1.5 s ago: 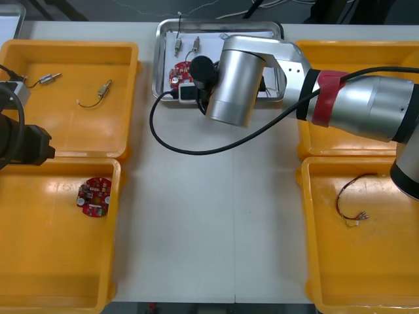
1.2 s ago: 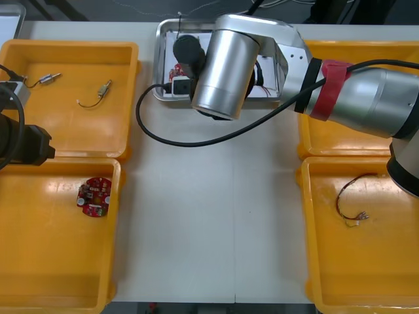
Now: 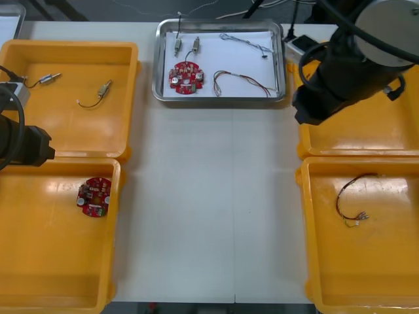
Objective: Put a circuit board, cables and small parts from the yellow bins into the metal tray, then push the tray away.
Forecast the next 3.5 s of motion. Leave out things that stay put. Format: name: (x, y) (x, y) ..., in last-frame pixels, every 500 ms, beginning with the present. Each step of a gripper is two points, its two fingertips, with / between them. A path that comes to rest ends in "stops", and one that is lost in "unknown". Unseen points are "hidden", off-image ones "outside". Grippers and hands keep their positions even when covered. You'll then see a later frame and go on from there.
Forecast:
robot's right gripper: (300, 121)/(320, 109) (353, 130)/(378, 128) (392, 159)/outside (394, 172)/outside (383, 182)/(408, 185) (380, 184)/(404, 186) (377, 185)/(401, 187) (377, 185)/(401, 187)

